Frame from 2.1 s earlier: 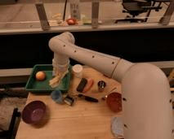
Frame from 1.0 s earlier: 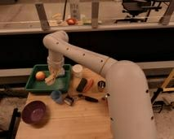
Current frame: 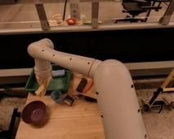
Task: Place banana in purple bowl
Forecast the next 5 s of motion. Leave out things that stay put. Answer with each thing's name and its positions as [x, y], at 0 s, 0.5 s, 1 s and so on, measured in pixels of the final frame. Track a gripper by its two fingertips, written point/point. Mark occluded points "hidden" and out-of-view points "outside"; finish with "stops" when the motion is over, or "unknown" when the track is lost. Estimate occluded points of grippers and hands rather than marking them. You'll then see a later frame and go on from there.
pale yellow banana: [42, 88] [39, 95] [35, 103] [33, 108] [31, 109] [34, 110] [37, 111] stops
robot's right gripper: [45, 87]/[43, 86] [40, 92]/[38, 92] [37, 101]/[35, 100] [36, 105]/[34, 105] [39, 107]/[27, 106] [44, 105]/[23, 104] [44, 104]/[24, 101] [44, 103]/[24, 100] stops

